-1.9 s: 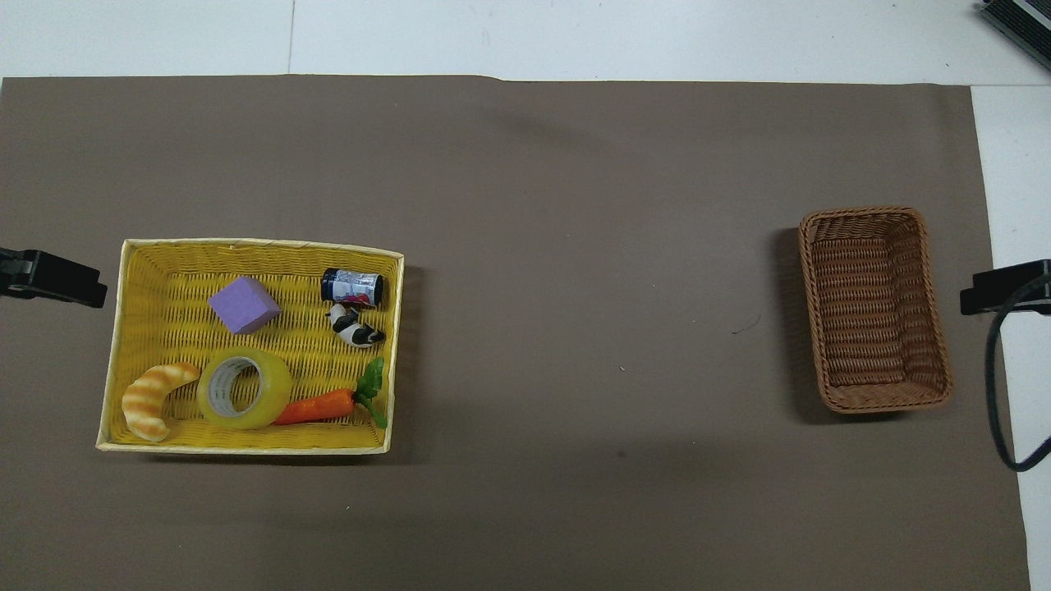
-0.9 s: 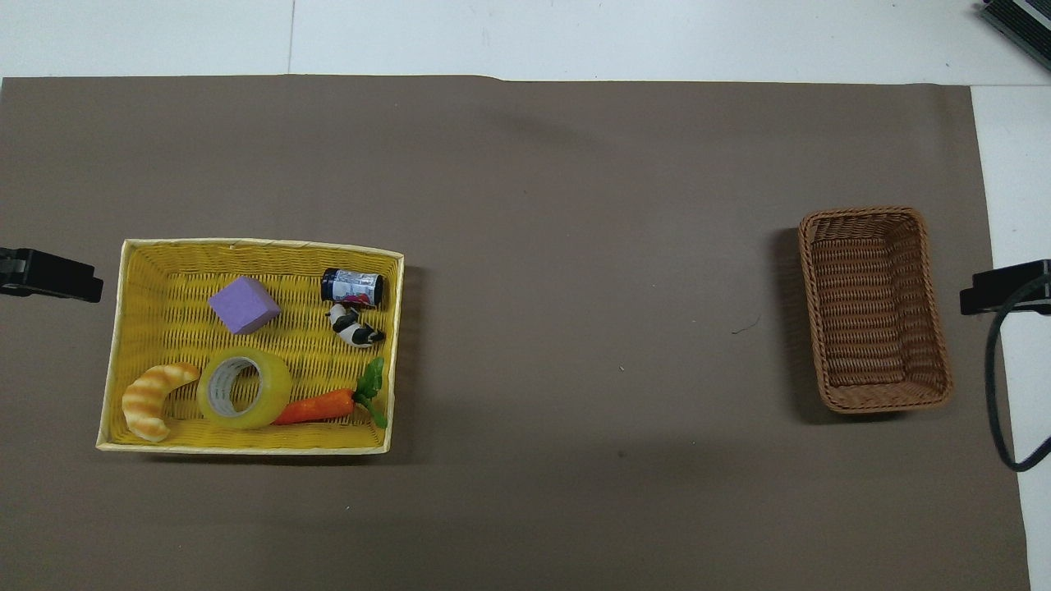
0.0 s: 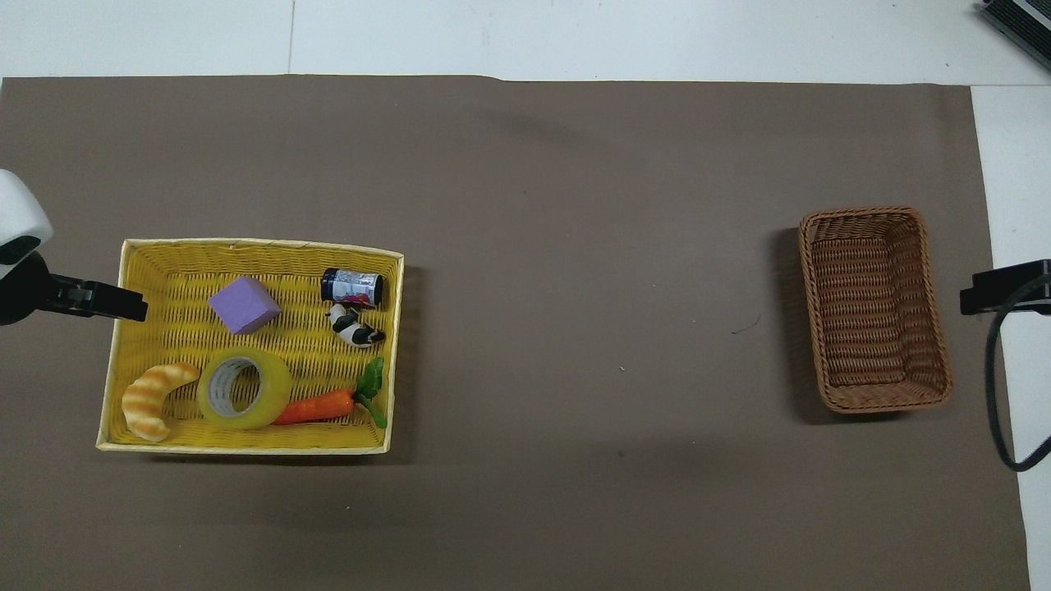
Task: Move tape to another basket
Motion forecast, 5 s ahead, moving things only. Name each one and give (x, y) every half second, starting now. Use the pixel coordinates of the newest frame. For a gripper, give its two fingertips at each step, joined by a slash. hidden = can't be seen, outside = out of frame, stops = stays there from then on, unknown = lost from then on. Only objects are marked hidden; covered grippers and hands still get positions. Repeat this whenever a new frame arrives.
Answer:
yellow tape roll: (245, 387) (245, 387) (242, 390) (230, 378) (199, 340) (198, 301) (285, 300) (407, 321) (544, 322) (632, 339) (657, 348)
robot's left gripper: (141, 311)/(65, 303) (193, 351)/(131, 342) (224, 386)/(184, 380) (223, 383)/(211, 381) (183, 339)/(169, 339) (152, 302)/(135, 305) (256, 305)/(237, 308) (396, 335)/(378, 340) (524, 331)/(506, 337) (614, 347)/(596, 352) (635, 356)/(616, 360)
robot's right gripper: outside/(970, 302) outside/(970, 302) outside/(970, 302) outside/(970, 302) outside/(970, 302) outside/(970, 302) outside/(968, 302) (985, 321)/(909, 309) (902, 314)/(843, 301) (812, 314)/(766, 302) (777, 320)/(742, 303)

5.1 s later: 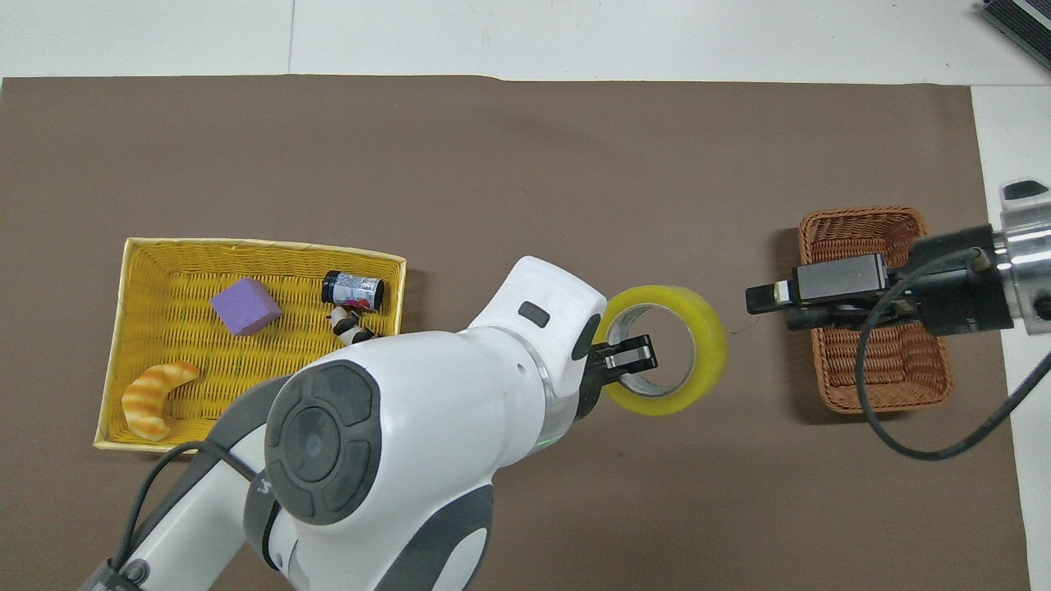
yellow tape roll: (660, 350) (669, 357) (671, 359) (675, 359) (681, 358) (762, 342) (882, 298) (868, 278) (885, 298) (874, 304) (870, 309)
robot's left gripper: (637, 358)/(618, 363) (640, 359)/(621, 364) (641, 361)/(622, 365) (642, 362)/(623, 367) (667, 344)/(614, 358) (537, 303)/(464, 336) (358, 238)/(290, 271) (205, 241)/(126, 251) (107, 280)/(14, 276) stops
robot's right gripper: (774, 322)/(740, 305) (753, 348)/(717, 336) (732, 361)/(694, 352) (722, 368)/(688, 364) (734, 369)/(704, 362) (798, 358)/(772, 349) (919, 327)/(905, 308) (891, 296)/(880, 278) (905, 321)/(897, 307) (888, 328)/(880, 317) (909, 321)/(896, 304)

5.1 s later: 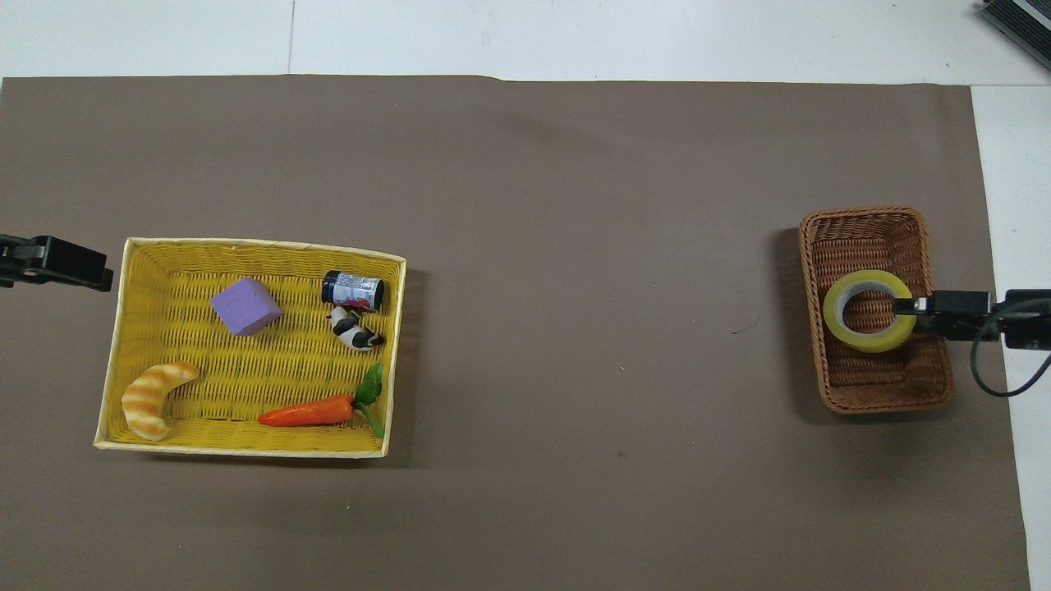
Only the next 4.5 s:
robot's right gripper: (917, 314)/(902, 299) (925, 251)/(874, 249) (870, 244)/(803, 239) (913, 258)/(834, 246) outside/(966, 267) outside/(987, 296) outside/(982, 306) stops

